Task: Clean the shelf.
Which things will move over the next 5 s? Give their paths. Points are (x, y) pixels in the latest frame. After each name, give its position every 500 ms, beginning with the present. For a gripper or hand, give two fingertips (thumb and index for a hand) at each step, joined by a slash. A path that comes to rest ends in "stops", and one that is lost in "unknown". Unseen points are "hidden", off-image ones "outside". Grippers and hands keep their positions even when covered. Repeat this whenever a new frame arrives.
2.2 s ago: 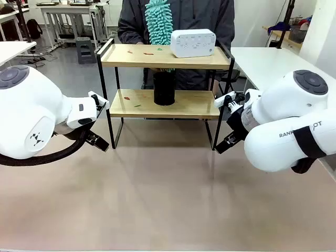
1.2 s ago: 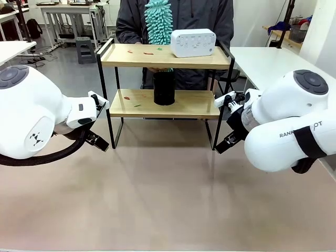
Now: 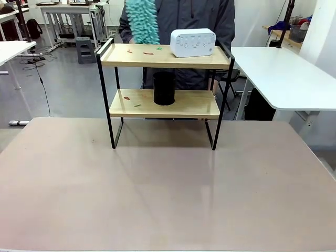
turquoise duster: (144, 27) (117, 39) (90, 51) (79, 55) (80, 55) (80, 55) (81, 55) (81, 54) (67, 55) (32, 88) (10, 126)
hand on the left: (143, 48)/(147, 53) (132, 46)/(130, 48) (122, 44)/(113, 44) (118, 42)/(107, 42) (118, 42)/(107, 42) (119, 42)/(107, 42) (119, 43)/(107, 42) (119, 44)/(108, 44) (122, 68)/(114, 72) (122, 101)/(120, 110) (119, 102)/(117, 110)
hand on the right: (210, 101)/(212, 109) (208, 103)/(208, 112) (206, 105)/(204, 115) (204, 106)/(202, 117) (203, 107)/(201, 118) (203, 108)/(200, 119) (203, 108)/(200, 119) (202, 108)/(200, 119) (201, 107)/(199, 118) (198, 106)/(196, 116) (193, 102)/(192, 112)
robot's left gripper: outside outside outside outside (38, 40)/(47, 71) (62, 46)/(70, 75) (68, 58)/(69, 63) (68, 56)/(70, 66) (66, 60)/(67, 64) outside outside

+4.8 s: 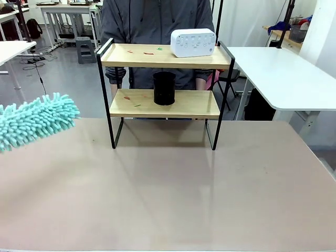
turquoise duster: (10, 131) (8, 119) (7, 114) (7, 114) (22, 114) (60, 114) (79, 114) (86, 117) (94, 113) (102, 108) (111, 103)
black cup: (164, 88) (164, 88) (164, 88) (168, 75) (174, 51) (177, 30) (177, 19) (178, 12) (183, 10) (189, 8) (196, 6)
hand on the left: (119, 102)/(117, 110) (119, 102)/(117, 110) (123, 102)/(120, 110) (124, 102)/(122, 110) (123, 102)/(121, 110) outside outside outside outside outside (143, 109)/(142, 119)
hand on the right: (195, 106)/(194, 115) (189, 97)/(189, 106) (176, 82)/(180, 99) (172, 67)/(177, 81) (176, 48)/(181, 54) (177, 29)/(185, 29) (177, 17)/(185, 17) (179, 11)/(184, 10) (185, 8)/(190, 8) (191, 7)/(196, 7) (197, 5)/(203, 5)
robot's left gripper: outside outside outside outside outside outside (51, 142)/(49, 142) (51, 144)/(49, 143) (80, 131)/(77, 131) (100, 123)/(96, 123) (103, 127)/(99, 127)

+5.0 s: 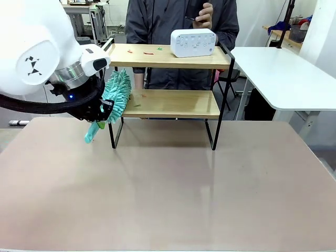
turquoise duster: (111, 103) (125, 108) (151, 126) (90, 104) (29, 82) (1, 99) (0, 95) (0, 93) (0, 93) (1, 85) (10, 48)
black cup: (196, 6) (197, 7) (198, 7) (197, 10) (195, 13) (192, 19) (174, 68) (166, 84) stops
white power strip: (193, 43) (193, 43) (193, 43) (193, 43) (193, 43) (193, 43) (193, 43) (193, 43) (194, 37) (200, 8) (199, 0)
red paper scrap: hidden hidden (181, 153) (184, 157) (187, 162) stops
thin green paper scrap: (138, 106) hidden (176, 163) stops
small orange paper scrap: (144, 96) hidden (197, 134) (199, 145) (201, 155) (202, 160) stops
hand on the left: (143, 109)/(142, 119) (145, 109)/(144, 119) (146, 109)/(145, 119) (146, 109)/(145, 119) (146, 109)/(146, 119) (145, 109)/(145, 119) (144, 109)/(144, 118) (144, 109)/(144, 118) (148, 108)/(149, 118) (152, 108)/(152, 117) (147, 109)/(147, 119)
hand on the right: (197, 5)/(203, 5) (199, 6)/(205, 7) (200, 7)/(205, 8) (198, 10)/(203, 10) (197, 12)/(201, 13) (193, 18)/(197, 19) (177, 62)/(179, 70) (177, 69)/(180, 75) (185, 20)/(187, 9) (202, 7)/(201, 4) (206, 4)/(191, 3)
robot's left gripper: (103, 127)/(99, 127) (114, 133)/(110, 133) (121, 149)/(118, 148) (68, 162)/(70, 161) outside outside outside outside outside outside outside

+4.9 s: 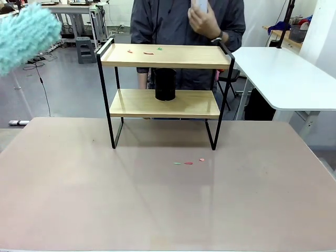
turquoise duster: (4, 50) (31, 38) (47, 28) (69, 20) (98, 32) (118, 42) (135, 50) (132, 56) (55, 11) (0, 58) (0, 59)
white power strip: (200, 0) (192, 0) (188, 1) (194, 0) (205, 0) (210, 0) (212, 0) (214, 0) (214, 0) (212, 0) (197, 35)
bent orange paper scrap: (130, 51) (130, 51) (130, 51) (130, 51) (132, 52) (145, 52) hidden (193, 169) stops
thin red paper scrap: (149, 54) (149, 54) (149, 54) (149, 54) (149, 54) (154, 54) hidden (206, 177) (229, 199) stops
folded green paper scrap: (160, 49) (160, 49) (160, 49) (160, 49) (160, 49) (160, 49) (180, 60) (210, 149) (206, 176) stops
hand on the left: (148, 109)/(148, 119) (143, 109)/(143, 119) (140, 109)/(140, 119) (142, 109)/(144, 119) (150, 109)/(152, 119) (153, 109)/(154, 119) (155, 109)/(156, 119) (156, 109)/(158, 119) (156, 109)/(158, 119) (156, 109)/(157, 119) (154, 109)/(155, 119)
hand on the right: (208, 4)/(193, 3) (200, 4)/(184, 1) (195, 3)/(180, 1) (202, 0)/(187, 0) (213, 0)/(197, 0) (219, 0)/(202, 0) (221, 0)/(204, 0) (223, 0)/(206, 0) (223, 0)/(207, 0) (220, 0)/(203, 0) (201, 22)/(200, 32)
robot's left gripper: outside (46, 50)/(43, 52) (17, 47)/(15, 49) (60, 32)/(56, 34) (86, 45)/(82, 46) (106, 61)/(102, 62) (120, 65)/(117, 66) (72, 63)/(74, 66) outside outside outside

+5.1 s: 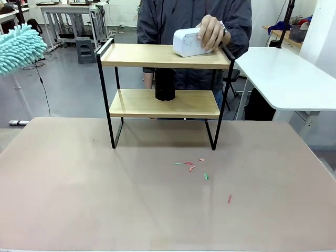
turquoise duster: (0, 59) (0, 60) (0, 60) (0, 38) (24, 48) (39, 93) (109, 121) (126, 121) (130, 123) (132, 123) (139, 119)
hand on the right: (197, 27)/(200, 38) (202, 23)/(196, 19) (218, 109)/(219, 119) (216, 109)/(216, 119) (217, 109)/(217, 119) (217, 109)/(217, 119) (217, 109)/(217, 119) (217, 109)/(217, 119) (217, 109)/(217, 119) (218, 109)/(218, 119) outside
robot's left gripper: outside outside outside outside outside outside (27, 111)/(32, 110) (62, 104)/(67, 104) (55, 112)/(59, 111) (61, 110)/(65, 110) (73, 110)/(76, 110)
robot's right gripper: outside outside outside outside outside (331, 65)/outside (235, 83)/(236, 68) (190, 117)/(188, 114) (192, 114)/(190, 114) (186, 126)/(185, 127) (184, 135)/(184, 137)

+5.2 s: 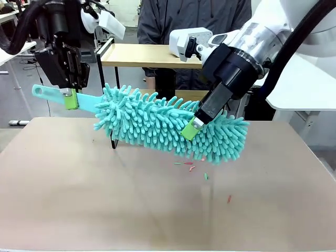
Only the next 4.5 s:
turquoise duster: (142, 118) (142, 118) (142, 118) (165, 105) (252, 58) (327, 41) (315, 93) (298, 104) (292, 100) (287, 95)
hand on the right: outside outside outside outside outside (220, 109)/(222, 119) (244, 99)/(250, 106) (275, 83)/(287, 86) (266, 82)/(277, 85) (257, 81)/(268, 83)
robot's left gripper: (74, 110)/(77, 110) (74, 110)/(77, 110) (73, 110)/(77, 110) (53, 93)/(73, 94) outside outside/(5, 65) (7, 39)/(15, 61) (4, 39)/(11, 61) stops
robot's right gripper: (182, 139)/(182, 140) (180, 142)/(180, 143) (181, 142)/(181, 142) (187, 136)/(187, 136) (282, 82)/(285, 79) outside (308, 111)/(307, 106) (302, 114)/(302, 109) (306, 119)/(304, 102) (304, 117)/(303, 101)

